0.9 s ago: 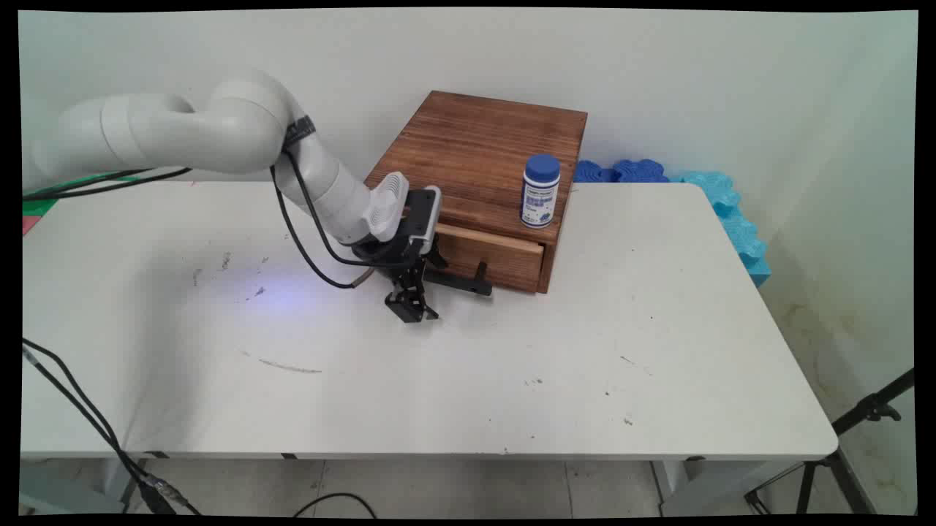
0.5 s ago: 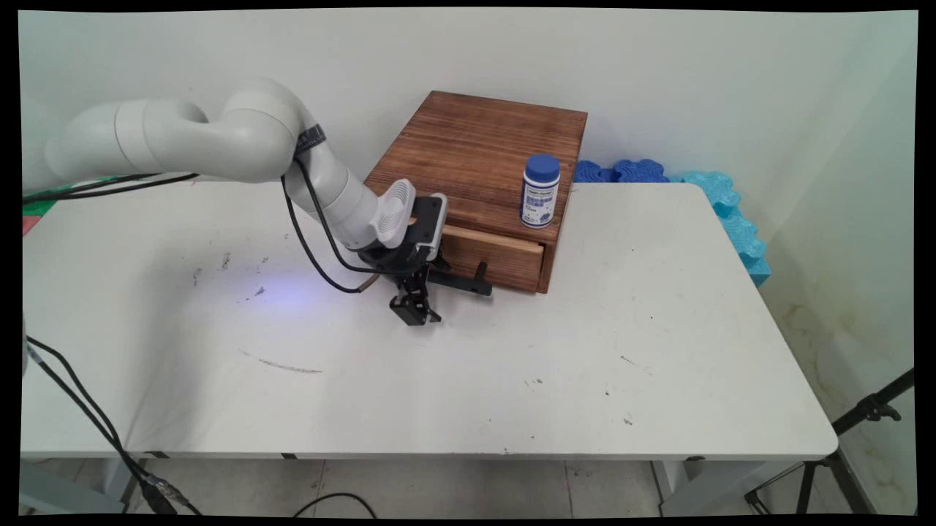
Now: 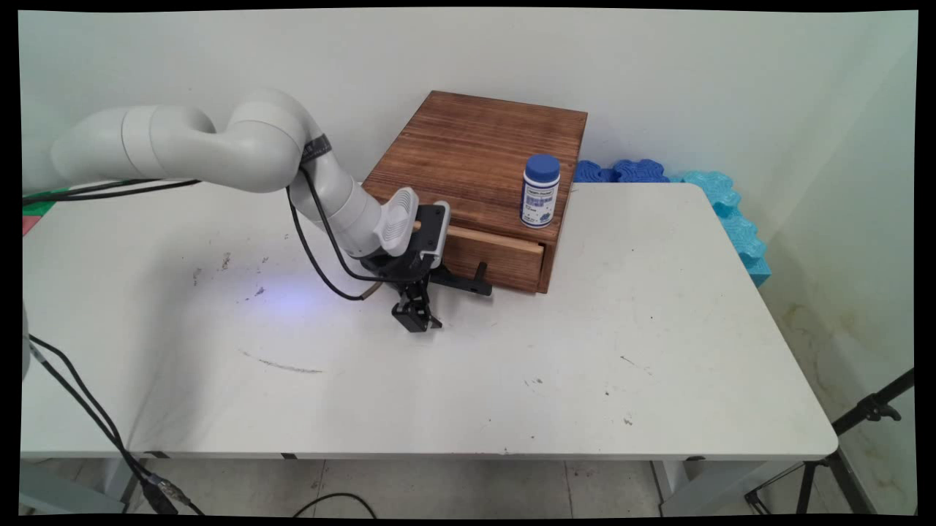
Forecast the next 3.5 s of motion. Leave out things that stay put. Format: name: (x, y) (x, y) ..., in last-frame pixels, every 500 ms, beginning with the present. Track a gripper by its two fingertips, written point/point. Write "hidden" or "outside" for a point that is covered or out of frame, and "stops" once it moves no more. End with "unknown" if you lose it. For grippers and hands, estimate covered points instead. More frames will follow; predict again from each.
wooden drawer with black handle: (475, 187) (471, 197) (465, 210) (457, 231) (448, 252) (438, 273) (430, 291) (425, 302)
small blue box: hidden hidden hidden (465, 232) (458, 248) (450, 264) (444, 278) (440, 287)
orange snack packet: hidden hidden (475, 245) (467, 266) (458, 286) (450, 307) (442, 324) (437, 335)
black robot gripper: (442, 270)/(436, 281) (436, 281)/(430, 292) (426, 300)/(420, 311) (413, 323)/(407, 335) (401, 348)/(394, 361) (388, 373)/(380, 388) (376, 395)/(368, 411) (367, 407)/(358, 424)

